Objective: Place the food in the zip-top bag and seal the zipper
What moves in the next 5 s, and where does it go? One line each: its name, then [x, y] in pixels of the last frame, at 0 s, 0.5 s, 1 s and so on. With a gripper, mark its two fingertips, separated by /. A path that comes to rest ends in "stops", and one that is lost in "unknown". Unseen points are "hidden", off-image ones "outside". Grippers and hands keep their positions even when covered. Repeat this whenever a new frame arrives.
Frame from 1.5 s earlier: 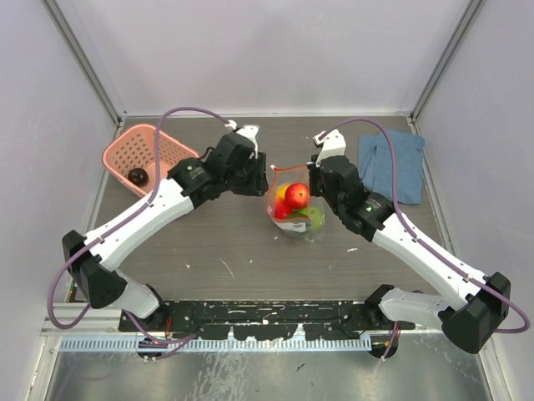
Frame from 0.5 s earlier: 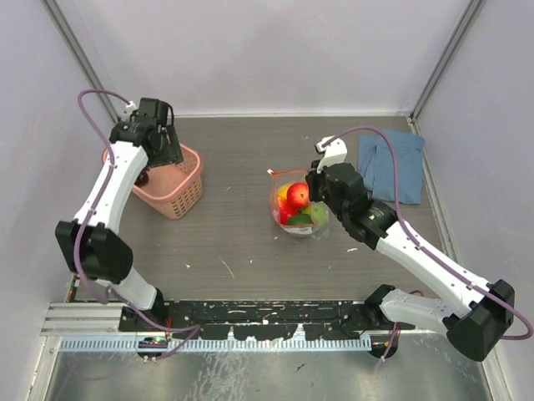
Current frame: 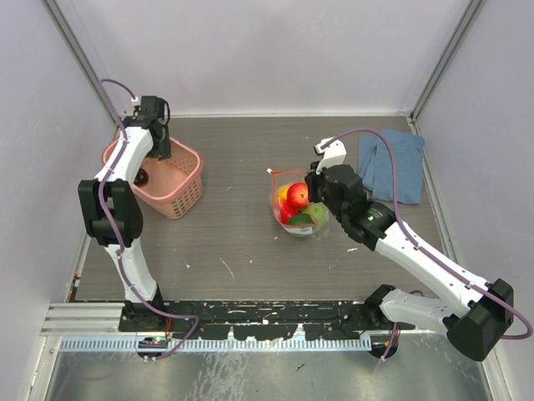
robot's left gripper: [133, 159]/[158, 158] [131, 175]/[156, 174] [129, 177]/[155, 174] [135, 182]/[156, 179] [143, 183]/[153, 181] [137, 174]/[145, 170] [134, 173]/[146, 165] [131, 175]/[154, 163] [130, 178]/[154, 167] [131, 178]/[153, 169] [134, 175]/[150, 168]

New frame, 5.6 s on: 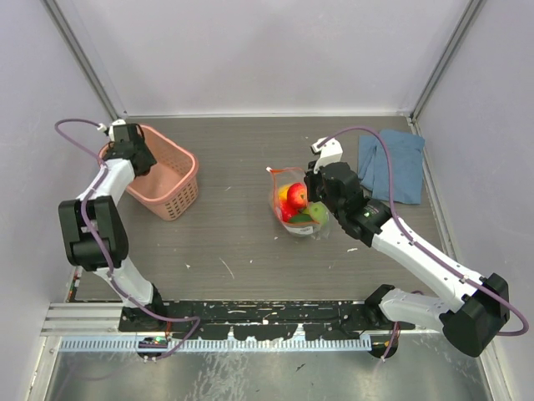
dark plum: [140, 166] [143, 154] [176, 154] [237, 176] [284, 192] [288, 199] [284, 201] [283, 204] [284, 206] [281, 205] [279, 201]
green apple: [317, 213] [317, 213] [316, 215] [317, 215] [317, 215] [316, 216] [315, 216] [315, 216] [315, 216] [306, 219] [303, 222]
robot's left gripper: [132, 171]/[147, 162] [135, 159]/[150, 148] [167, 158]/[182, 149] [229, 176]/[243, 174] [278, 190]/[293, 196] [283, 193]/[300, 200] [274, 191]/[296, 201] [264, 188]/[289, 197] [258, 200]/[278, 202] [270, 205]/[271, 205] [267, 189]/[268, 190]
robot's right gripper: [306, 178]/[307, 178] [305, 179]/[305, 179] [305, 177]/[306, 177] [305, 177]/[306, 177] [305, 177]/[305, 177] [305, 177]/[305, 177] [305, 177]/[306, 177] [305, 177]/[306, 177] [305, 177]/[306, 177] [307, 177]/[308, 177] [318, 179]/[319, 179]

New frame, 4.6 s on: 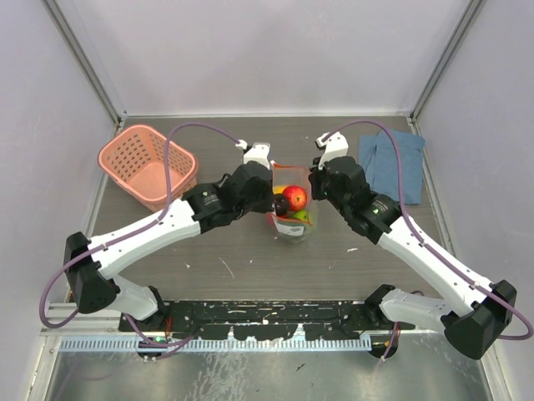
green apple: [303, 220] [303, 223] [307, 221] [317, 213] stops
robot's left gripper: [273, 197]/[273, 197] [266, 193]/[267, 193] [261, 193]/[268, 194] [223, 179]/[244, 178] [162, 173]/[186, 166] [152, 188]/[173, 181] [161, 200]/[174, 196] [163, 208]/[178, 204] [164, 215]/[184, 208] [167, 216]/[185, 211] [157, 202]/[176, 196]

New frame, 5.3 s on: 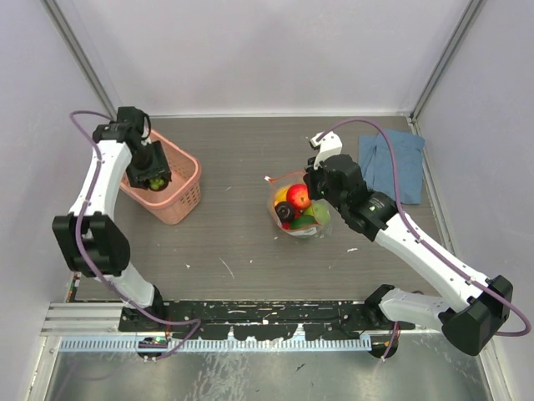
dark mangosteen with green cap: [157, 180] [197, 183] [241, 188] [285, 193] [292, 202] [292, 211] [292, 218] [292, 226] stops
robot's left gripper: [150, 187]/[169, 180] [172, 181]/[192, 174] [230, 183]/[249, 183] [278, 189]/[295, 196] [287, 195]/[305, 201] [292, 204]/[312, 210] [291, 203]/[314, 211] [274, 192]/[300, 200] [225, 183]/[255, 187] [165, 184]/[196, 176] [153, 192]/[177, 170]

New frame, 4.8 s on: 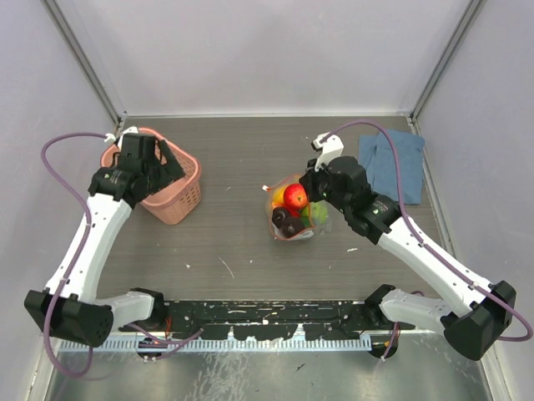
brown kiwi: hidden hidden hidden hidden hidden hidden [171, 181] [181, 177] [204, 178] [249, 189] [289, 199]
robot's left gripper: [153, 189]/[180, 172] [157, 188]/[177, 164] [164, 194]/[180, 170] [173, 202]/[185, 182] [179, 205]/[188, 187] [180, 205]/[188, 191] [166, 192]/[174, 177] [159, 183]/[170, 168] [204, 177]/[219, 168] [258, 188]/[276, 186] [279, 195]/[298, 194]

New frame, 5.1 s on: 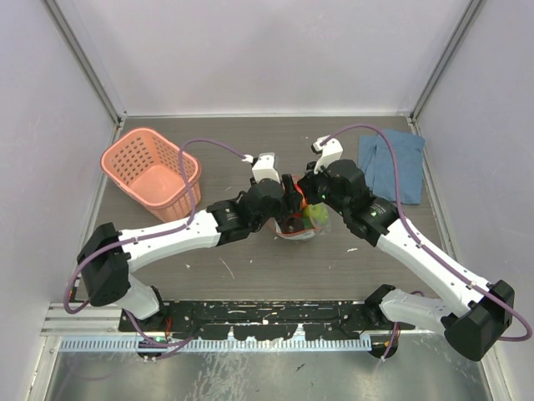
clear zip-top bag: [298, 208] [298, 208] [298, 209] [298, 209] [295, 210] [286, 212] [279, 214] [271, 213] [269, 213] stops
dark plum: [283, 215] [283, 216] [283, 216] [282, 216] [280, 216] [274, 217] [268, 218] [263, 217] [262, 216] stops
dark mangosteen with green cap: [292, 226] [292, 226] [291, 226] [291, 226] [290, 227] [286, 227] [282, 228] [278, 226] [277, 225] [273, 221] [278, 217]
brown kiwi: hidden hidden [305, 206] [306, 207] [303, 208] [296, 211] [289, 213] [283, 212] [282, 212] [279, 209] [283, 206]
red apple: [296, 196] [295, 196] [295, 196] [295, 196] [291, 198] [281, 201] [273, 205] [266, 206] stops
green apple: [316, 214] [316, 214] [316, 215] [316, 215] [312, 216] [301, 221] [293, 222] hidden hidden hidden hidden
robot's left gripper: [281, 196]/[299, 195] [280, 195]/[303, 194] [268, 194]/[294, 193] [250, 201]/[274, 198] [268, 209]/[272, 209] [265, 208]/[266, 208] [257, 210]/[257, 210] [253, 207]/[254, 207] [252, 207]/[253, 207] [236, 197]/[244, 194] [199, 195]/[223, 188]
robot's right gripper: [299, 182]/[300, 182] [299, 183]/[299, 182] [298, 183]/[299, 183] [298, 183]/[299, 183] [298, 184]/[299, 183] [295, 186]/[296, 186] [288, 201]/[303, 192] [287, 228]/[302, 206] [288, 234]/[296, 219] [292, 220]/[292, 219] [294, 216]/[294, 215]

